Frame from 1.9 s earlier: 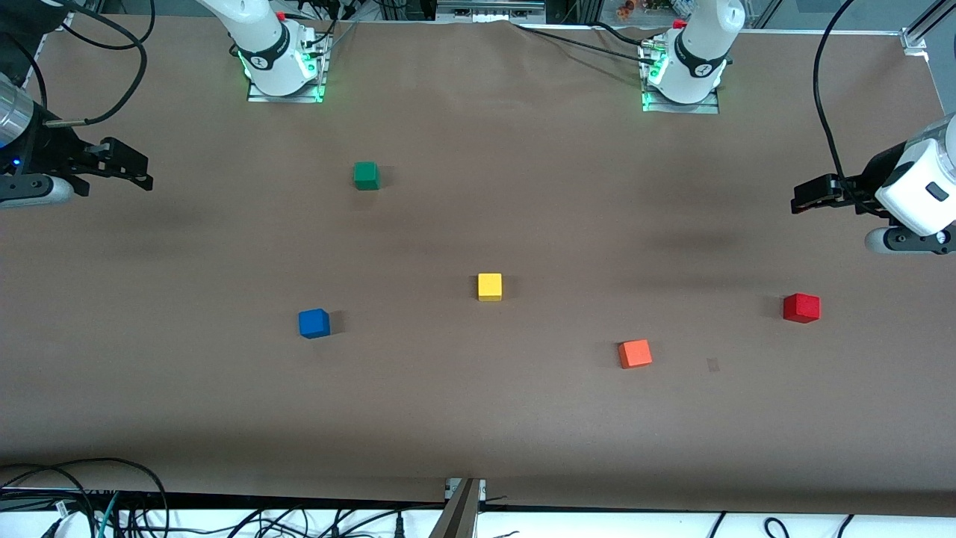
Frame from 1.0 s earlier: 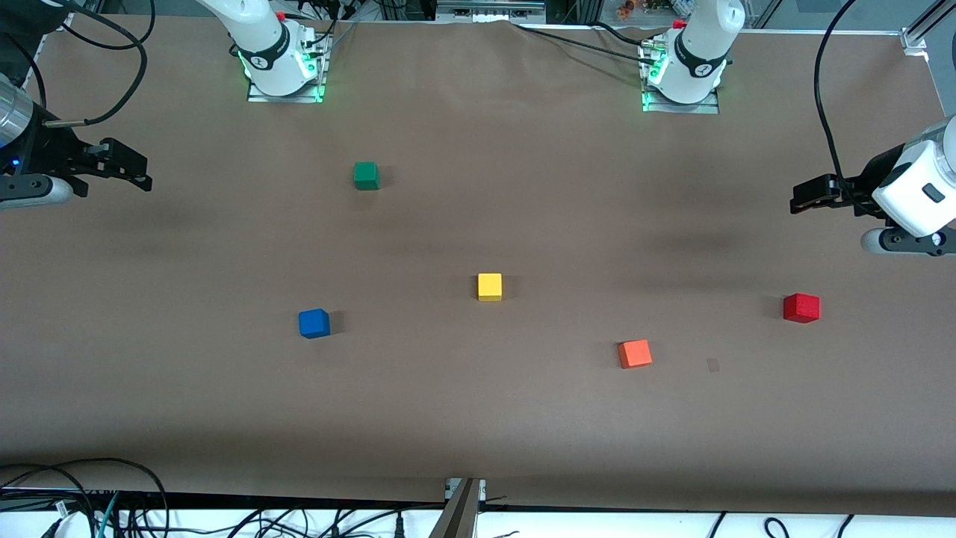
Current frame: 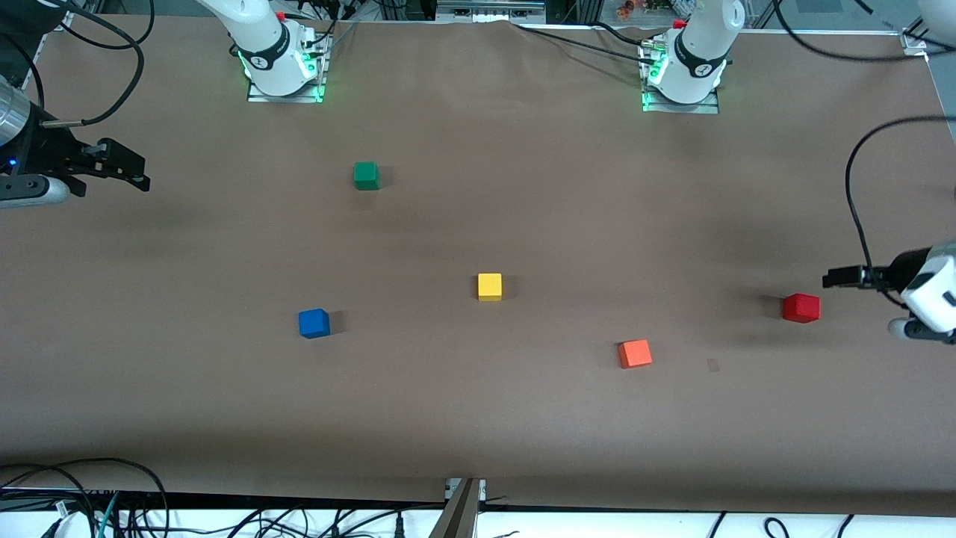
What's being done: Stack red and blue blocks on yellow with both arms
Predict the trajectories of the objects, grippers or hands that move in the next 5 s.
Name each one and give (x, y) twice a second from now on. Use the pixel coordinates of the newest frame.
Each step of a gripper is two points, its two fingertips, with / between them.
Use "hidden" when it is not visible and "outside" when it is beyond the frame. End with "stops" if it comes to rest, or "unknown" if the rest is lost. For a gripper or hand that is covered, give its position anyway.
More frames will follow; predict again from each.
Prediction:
red block: (802, 308) (802, 308) (802, 308) (802, 308) (798, 309) (740, 317) (612, 304) (538, 282) (492, 272) (491, 279) (490, 281)
blue block: (314, 323) (314, 323) (314, 323) (314, 323) (314, 323) (314, 323) (313, 323) (311, 322) (300, 312) (285, 299) (286, 299)
robot's left gripper: (827, 285)/(876, 289) (812, 314)/(854, 324) (794, 308)/(834, 321) (789, 299)/(828, 311) (797, 303)/(820, 311) (743, 314)/(768, 324) (587, 289)/(613, 295) (496, 265)/(521, 268) (477, 261)/(501, 263) (477, 275)/(502, 275) (478, 276)/(502, 276)
robot's right gripper: (87, 191)/(145, 186) (80, 199)/(139, 194) (80, 204)/(141, 199) (131, 222)/(185, 214) (210, 287)/(257, 276) (268, 328)/(310, 315) (284, 337)/(324, 324) (292, 335)/(320, 326) (293, 320)/(316, 313) (270, 307)/(296, 299) (270, 307)/(296, 299)

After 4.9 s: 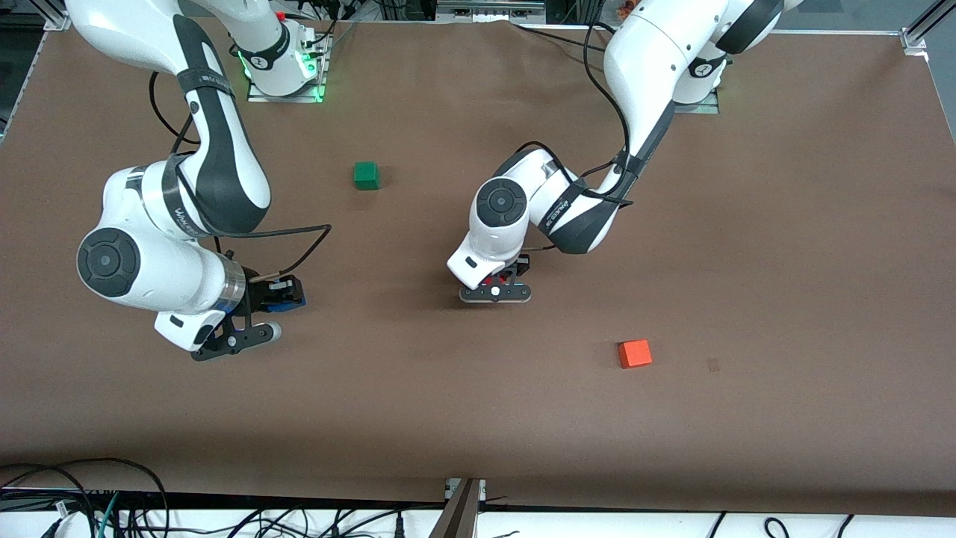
blue block: (284, 299) (294, 298) (336, 284) hidden hidden hidden hidden hidden hidden hidden hidden
robot's left gripper: (478, 275)/(502, 275) (471, 278)/(504, 278) (498, 301)/(542, 297) (643, 329)/(693, 323) (787, 294)/(844, 292) (810, 226)/(870, 225) stops
robot's right gripper: (270, 306)/(296, 299) (275, 305)/(301, 298) (315, 293)/(341, 288) (397, 281)/(423, 281) (474, 270)/(500, 271) (476, 276)/(501, 276) (478, 279)/(504, 279) (477, 280)/(503, 280) (477, 280)/(502, 280) (466, 278)/(510, 277) (380, 276)/(432, 285)

